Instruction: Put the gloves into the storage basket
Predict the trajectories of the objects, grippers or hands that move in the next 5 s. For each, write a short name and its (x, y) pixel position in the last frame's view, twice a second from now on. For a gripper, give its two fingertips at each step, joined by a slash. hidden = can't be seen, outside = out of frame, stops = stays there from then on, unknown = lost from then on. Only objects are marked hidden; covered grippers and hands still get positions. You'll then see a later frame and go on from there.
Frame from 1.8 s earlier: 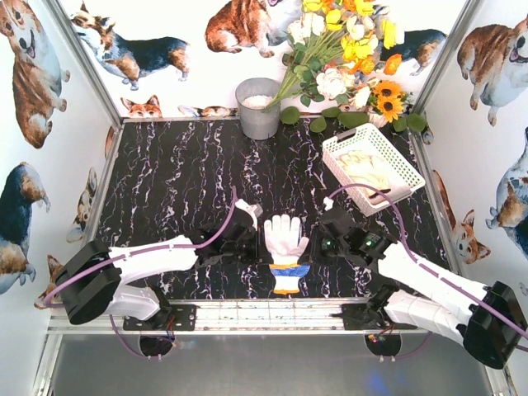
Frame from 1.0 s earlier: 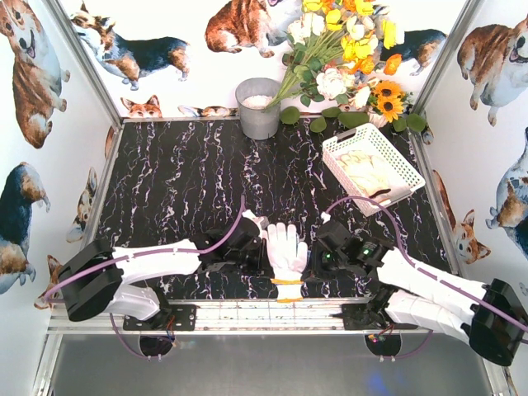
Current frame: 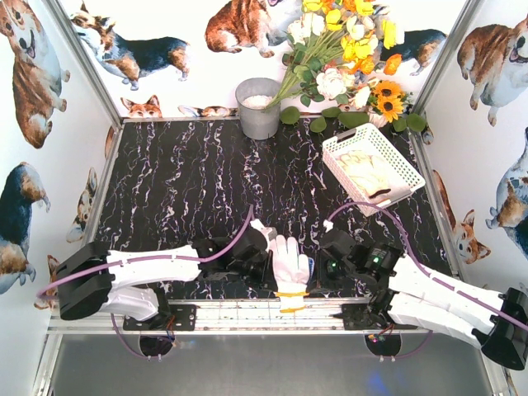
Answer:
robot's left gripper: (279, 288)/(279, 288) (279, 293)/(279, 293) (281, 296)/(281, 296) (273, 290)/(280, 292) (282, 272)/(286, 273) (285, 262)/(286, 263) (282, 264)/(283, 265) (282, 257)/(285, 259) (281, 277)/(283, 279) (282, 280)/(283, 282) (280, 282)/(282, 284)
robot's right gripper: (308, 289)/(308, 289) (307, 292)/(307, 292) (308, 295)/(308, 295) (310, 298)/(311, 298) (305, 290)/(314, 291) (290, 287)/(294, 287) (293, 301)/(296, 301) (299, 271)/(307, 273) (310, 257)/(315, 258) (305, 255)/(305, 255) (310, 254)/(310, 254)

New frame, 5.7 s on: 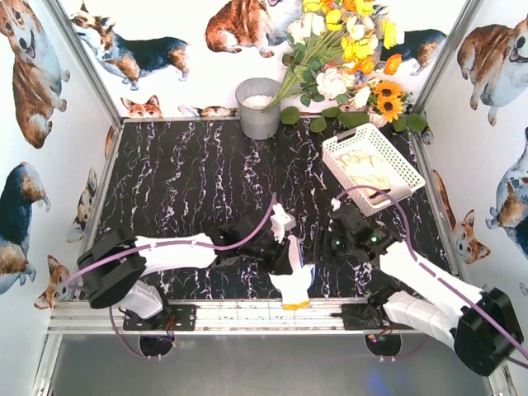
white glove with orange cuff: (292, 271) (293, 271) (293, 271) (292, 269) (291, 268) (284, 260) (279, 256) stops
blue-palmed glove with orange cuff: (295, 272) (295, 272) (294, 270) (293, 269) (292, 267) (285, 259) hidden hidden hidden hidden hidden
robot's left gripper: (291, 269)/(294, 271) (288, 278)/(290, 280) (288, 279)/(289, 280) (288, 279)/(289, 280) (287, 279)/(288, 280) (277, 263)/(284, 271) (272, 269)/(285, 292) (275, 264)/(285, 286) (280, 272)/(282, 275) (279, 275)/(280, 276) (279, 270)/(280, 271)
robot's right gripper: (305, 261)/(316, 264) (303, 295)/(313, 299) (299, 297)/(307, 301) (299, 297)/(303, 300) (302, 298)/(302, 298) (293, 281)/(293, 281) (282, 274)/(282, 274) (279, 271)/(279, 271) (280, 272)/(280, 272) (281, 251)/(289, 263) (289, 250)/(299, 267)

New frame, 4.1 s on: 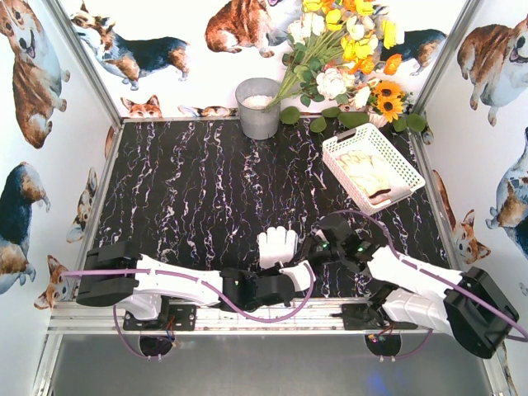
white glove with orange cuff: (278, 257) (278, 258) (278, 258) (279, 259) (280, 262) (282, 264) (283, 264) (300, 243) (319, 220) (325, 202) (340, 184)
blue-palmed glove with orange cuff: hidden hidden hidden hidden hidden hidden (286, 264) (305, 244) (326, 221) (333, 203) (347, 185)
robot's left gripper: (281, 273)/(282, 275) (278, 275)/(279, 276) (280, 270)/(281, 270) (282, 269)/(283, 270) (288, 271)/(289, 271) (287, 280)/(288, 281) (284, 273)/(299, 301) (253, 223)/(277, 241) (189, 194)/(218, 199) (181, 192)/(211, 196) (166, 191)/(198, 193)
robot's right gripper: (281, 271)/(282, 272) (284, 249)/(293, 263) (289, 250)/(300, 268) (284, 253)/(296, 271) (276, 258)/(288, 274) (278, 265)/(281, 269) (283, 267)/(283, 268) (299, 248)/(299, 248) (318, 222)/(319, 222) (326, 205)/(327, 204) (341, 186)/(342, 186)

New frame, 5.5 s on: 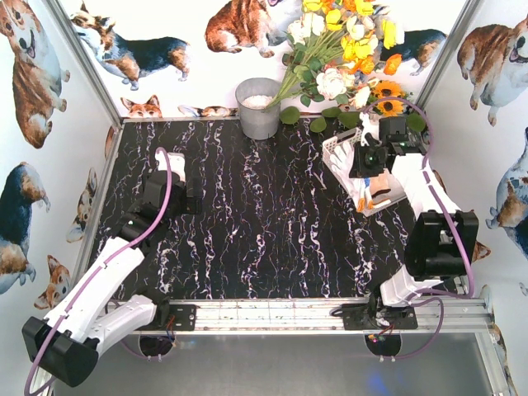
white glove with orange cuff: (349, 172) (350, 168) (348, 164) (342, 165) (342, 168) (345, 168) (352, 168) (352, 168) (356, 164) stops
robot's right gripper: (351, 175)/(351, 175) (353, 173)/(353, 172) (347, 164)/(348, 164) (338, 166)/(339, 166) (337, 170)/(337, 170) (344, 168)/(344, 168) (350, 168)/(350, 168) (352, 169)/(353, 169) (355, 165)/(355, 165) (355, 166)/(356, 166) (360, 163)/(360, 163)

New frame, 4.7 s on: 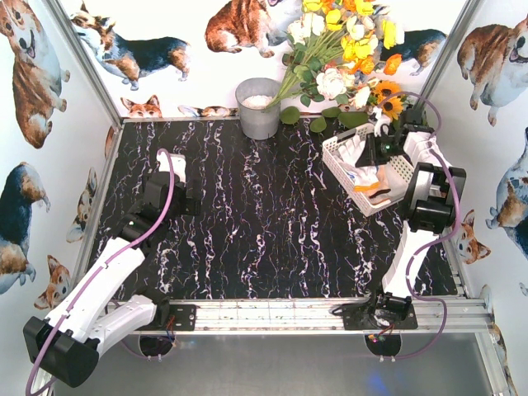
white perforated storage basket: (373, 168) (373, 168) (373, 168) (373, 168) (373, 168) (373, 168) (373, 168) (373, 168) (372, 165) (370, 160) (370, 158)
robot's left gripper: (165, 193)/(196, 195) (165, 193)/(196, 195) (166, 193)/(197, 196) (166, 193)/(197, 196) (166, 193)/(197, 196) (166, 193)/(197, 195) (163, 192)/(195, 192) (133, 183)/(162, 170) (139, 208)/(166, 199) (148, 193)/(175, 188) unknown
robot's right gripper: (357, 164)/(357, 164) (360, 166)/(360, 166) (360, 167)/(362, 167) (357, 167)/(371, 164) (371, 151)/(389, 149) (372, 161)/(381, 162) (366, 169)/(379, 172) (360, 175)/(387, 177) (352, 210)/(379, 211) (342, 200)/(367, 199) unknown

